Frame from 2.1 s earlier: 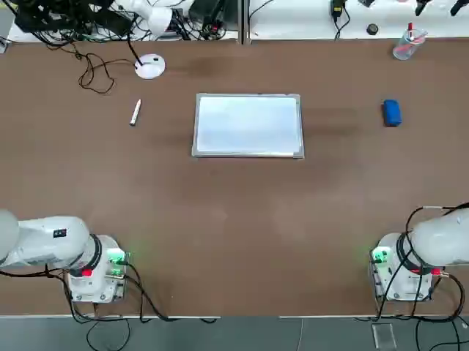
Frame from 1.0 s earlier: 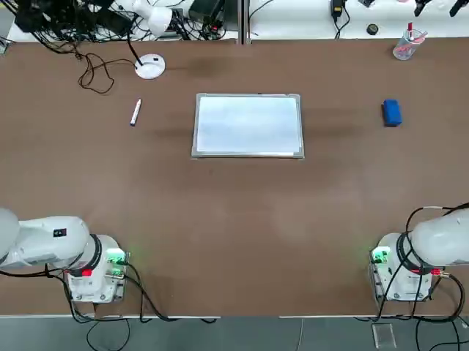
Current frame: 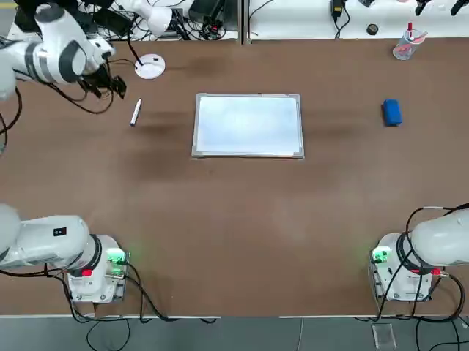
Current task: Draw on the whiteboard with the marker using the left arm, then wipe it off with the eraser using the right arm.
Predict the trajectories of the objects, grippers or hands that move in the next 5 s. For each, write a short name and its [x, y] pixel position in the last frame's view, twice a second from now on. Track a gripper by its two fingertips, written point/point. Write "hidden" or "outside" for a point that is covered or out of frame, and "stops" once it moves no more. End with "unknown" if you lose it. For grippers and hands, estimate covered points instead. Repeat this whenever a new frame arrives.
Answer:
white marker: [136, 112] [136, 112] [136, 112] [136, 112] [136, 112] [136, 112] [136, 112] [143, 109] [171, 97] [212, 85] [252, 84]
left gripper: [99, 97]/[122, 98] [110, 106]/[129, 108] [120, 114]/[136, 115] [125, 117]/[138, 117] [129, 118]/[138, 118] [132, 117]/[138, 118] [133, 117]/[138, 117] [140, 113]/[145, 114] [167, 102]/[173, 102] [209, 91]/[215, 89] [252, 91]/[257, 89]

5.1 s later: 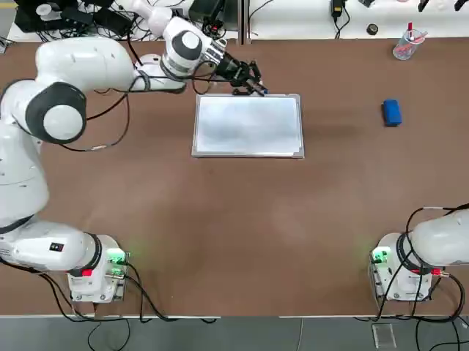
white marker: [260, 84] [272, 87] [278, 98] [282, 109] [282, 116] [280, 118] [279, 117] [278, 116] [275, 113] [273, 112] [270, 110]
left gripper: [261, 91]/[265, 88] [274, 91]/[278, 86] [280, 98]/[284, 94] [282, 109]/[286, 105] [282, 116]/[286, 111] [281, 118]/[285, 113] [280, 117]/[283, 112] [279, 115]/[282, 110] [278, 112]/[280, 107] [275, 111]/[278, 106] [273, 110]/[276, 105]
right gripper: [421, 11]/[457, 10] [414, 12]/[449, 12] [409, 16]/[443, 16] [407, 18]/[441, 18] stops

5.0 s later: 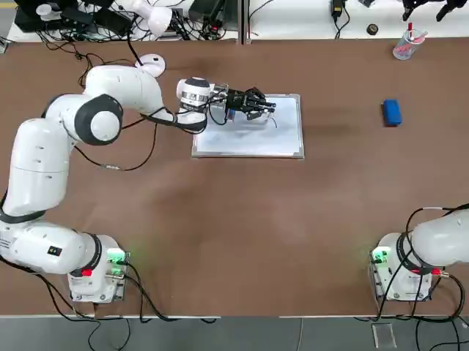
white marker: [270, 110] [267, 108] [263, 106] [257, 96] [251, 85] [245, 73] [219, 74] [187, 78] [156, 82] [142, 95] [139, 107]
left gripper: [273, 110]/[276, 105] [269, 108]/[272, 103] [266, 106]/[269, 101] [259, 98]/[263, 94] [252, 89]/[256, 85] [245, 79]/[249, 76] [217, 81]/[222, 78] [184, 85]/[190, 83] [152, 88]/[157, 88] [137, 101]/[142, 102] [134, 113]/[139, 113]
right gripper: [405, 20]/[438, 21] [405, 21]/[438, 22] [405, 21]/[438, 22] [403, 23]/[436, 23] [401, 25]/[434, 25] [400, 27]/[432, 27] [399, 41]/[429, 42] [399, 59]/[427, 59] [399, 76]/[424, 77] [392, 95]/[414, 96] [388, 105]/[408, 105]

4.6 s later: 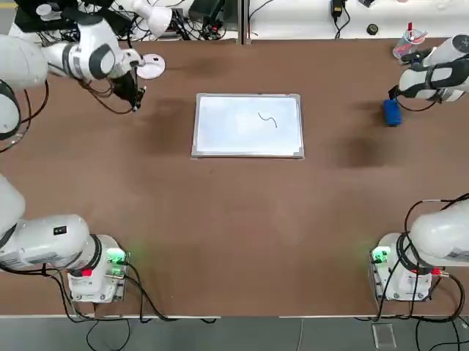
white marker: [140, 99] [139, 110] [138, 113] [138, 117] stops
blue eraser: [392, 113] [392, 113] [392, 113] [392, 113] [392, 113] [392, 113] [392, 113] [392, 113] [390, 112] [387, 111] [355, 90]
left gripper: [135, 105]/[140, 105] [134, 115]/[139, 116] [134, 118]/[139, 119] [133, 121]/[139, 122] [132, 124]/[139, 124] [129, 123]/[140, 124] [124, 123]/[143, 123] [114, 110]/[138, 110] [89, 73]/[117, 73] [60, 35]/[92, 36] [38, 18]/[73, 18]
right gripper: [390, 99]/[412, 99] [387, 106]/[407, 107] [386, 108]/[406, 109] [385, 110]/[404, 111] [384, 112]/[402, 113] [383, 112]/[401, 113] [383, 112]/[401, 113] [383, 112]/[401, 113] [381, 111]/[399, 112] [378, 110]/[396, 111] [347, 87]/[364, 88]

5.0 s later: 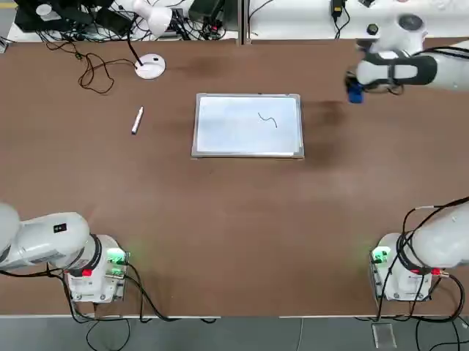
blue eraser: [355, 90] [321, 94] [295, 104] [285, 118] [282, 121] [283, 121] [285, 122] [283, 122] [281, 126] [275, 121] [267, 119]
left gripper: [38, 18]/[73, 18] [41, 27]/[76, 27] [44, 35]/[78, 35] [46, 40]/[81, 41] [47, 42]/[82, 43] [48, 43]/[82, 44] stops
right gripper: [347, 87]/[364, 88] [313, 91]/[330, 91] [287, 101]/[304, 102] [276, 115]/[294, 116] [273, 119]/[291, 120] [274, 120]/[291, 120] [276, 121]/[294, 122] [274, 121]/[292, 122] [272, 125]/[289, 126] [266, 121]/[284, 121] [259, 118]/[276, 119]

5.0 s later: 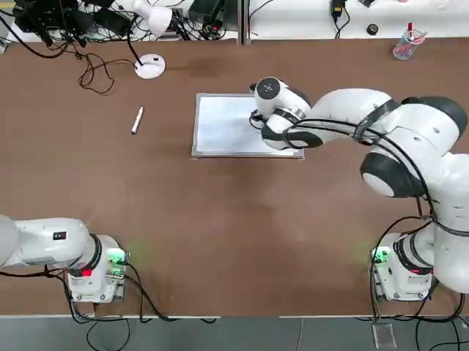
blue eraser: [267, 119] [259, 119] [254, 117] [261, 106] [273, 103] [277, 108] [279, 115] [278, 118] [273, 117] [264, 116] [254, 116]
right gripper: [259, 118]/[276, 119] [250, 118]/[268, 119] [245, 117]/[263, 117] [252, 106]/[269, 106] [264, 103]/[282, 103] [268, 108]/[286, 108] [270, 114]/[288, 115] [269, 117]/[287, 118] [264, 116]/[282, 117] [255, 115]/[272, 116] [245, 115]/[262, 116]

